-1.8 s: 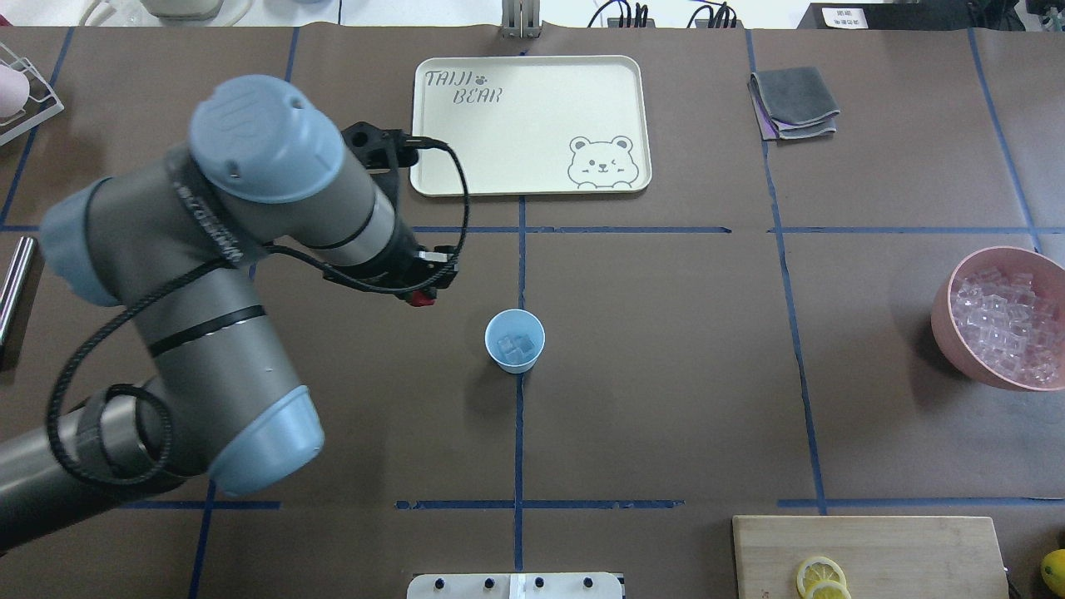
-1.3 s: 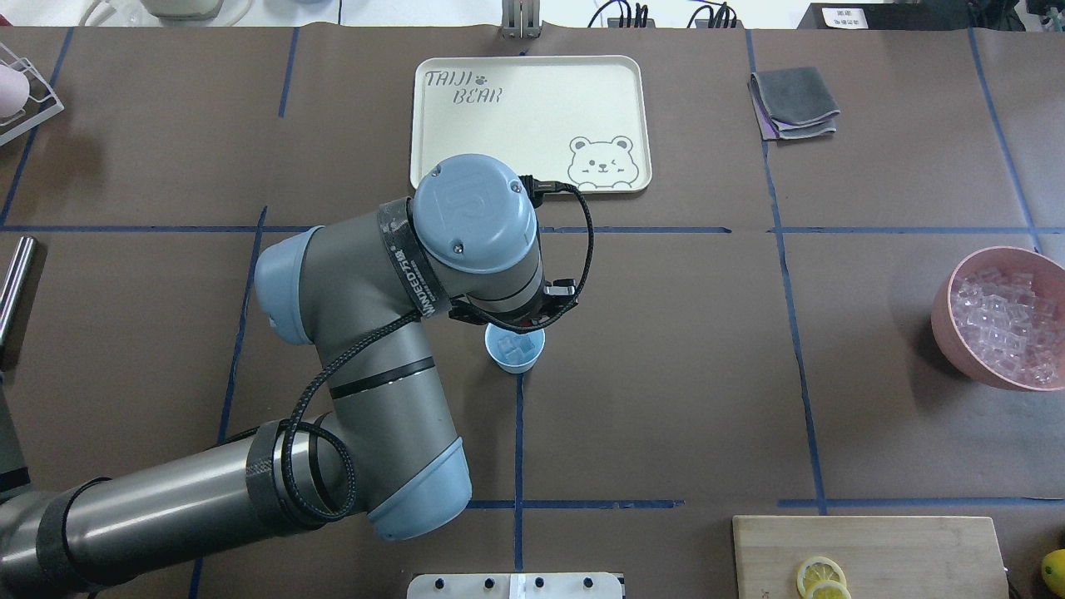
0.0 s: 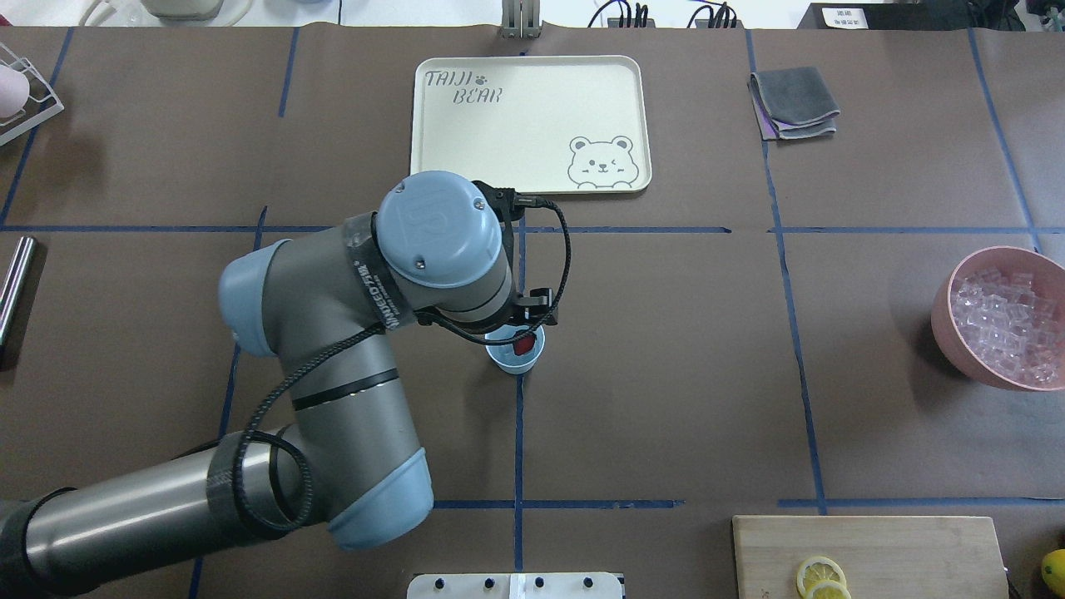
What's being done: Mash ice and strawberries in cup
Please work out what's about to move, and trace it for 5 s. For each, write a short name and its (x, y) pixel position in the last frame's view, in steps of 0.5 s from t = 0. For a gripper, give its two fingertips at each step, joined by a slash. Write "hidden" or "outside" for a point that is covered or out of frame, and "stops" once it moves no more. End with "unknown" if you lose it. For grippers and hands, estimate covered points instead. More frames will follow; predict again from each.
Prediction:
steel muddler with black tip: (10, 299) hidden (10, 299) (10, 299) (10, 299) (10, 299) (10, 299) (10, 299) (11, 295) (69, 232) (186, 174)
robot's left gripper: (455, 320)/(526, 321) (260, 218)/(326, 237) (29, 162)/(90, 184) outside outside outside/(10, 239) outside/(33, 266) outside/(37, 273) (13, 267)/(30, 269) (67, 208)/(82, 213) (203, 124)/(214, 133)

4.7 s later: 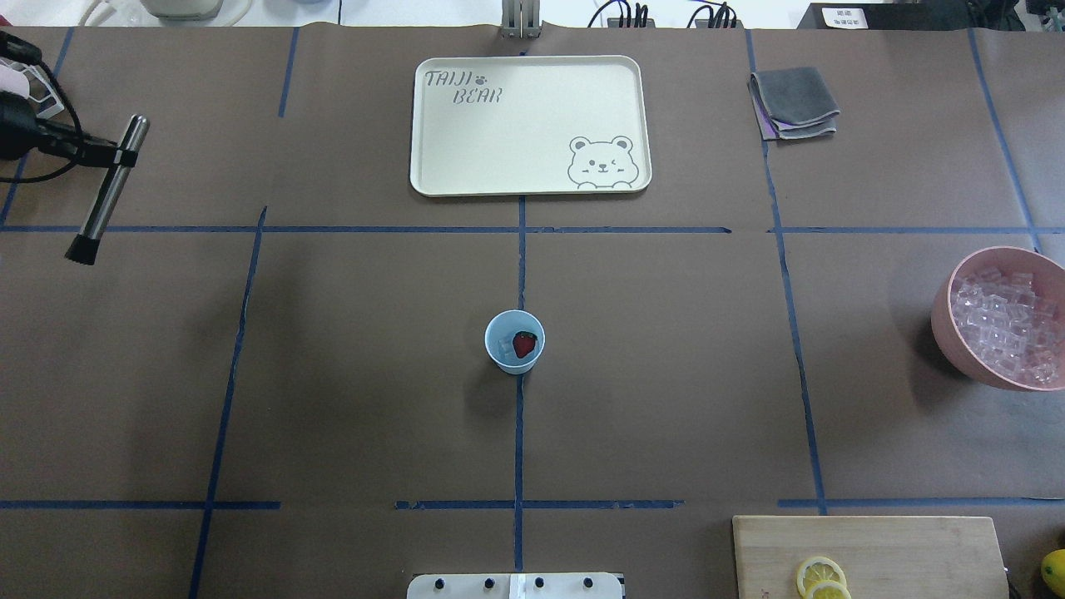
steel muddler with black tip: (108, 190) (257, 171) (413, 209) (500, 239) (515, 263) (527, 286) (531, 309) (530, 317) (532, 308) (538, 281) (538, 265)
robot's left gripper: (121, 156)/(134, 163) (275, 128)/(284, 138) (434, 170)/(441, 188) (530, 198)/(538, 221) (529, 225)/(536, 248) (535, 260)/(542, 283) (536, 281)/(544, 303) (537, 293)/(544, 315) (540, 296)/(548, 318) (541, 256)/(550, 278) (565, 221)/(578, 240)

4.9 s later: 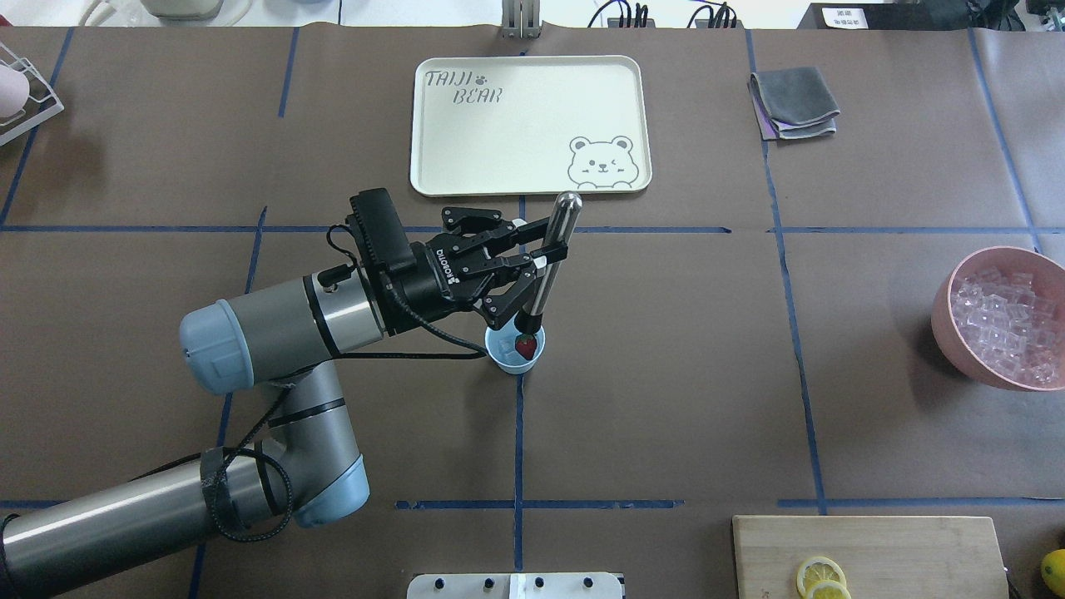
steel muddler with black tip: (548, 265) (509, 266) (438, 260) (301, 242) (171, 234) (45, 231) hidden hidden hidden (3, 310) (3, 310)
robot's left gripper: (558, 226)/(569, 246) (560, 217)/(577, 233) (460, 214)/(480, 228) (318, 201)/(339, 212) (158, 165)/(181, 171) (53, 191)/(73, 196) outside/(2, 248) outside outside outside/(9, 283) outside/(39, 294)

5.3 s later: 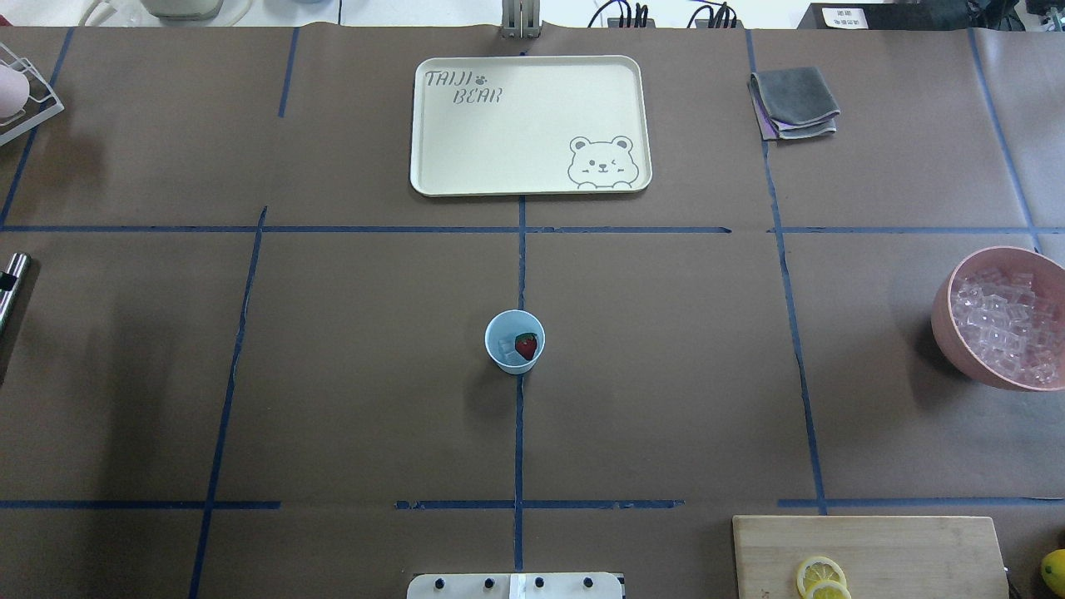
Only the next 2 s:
robot's left gripper: outside/(11, 283) outside outside outside outside

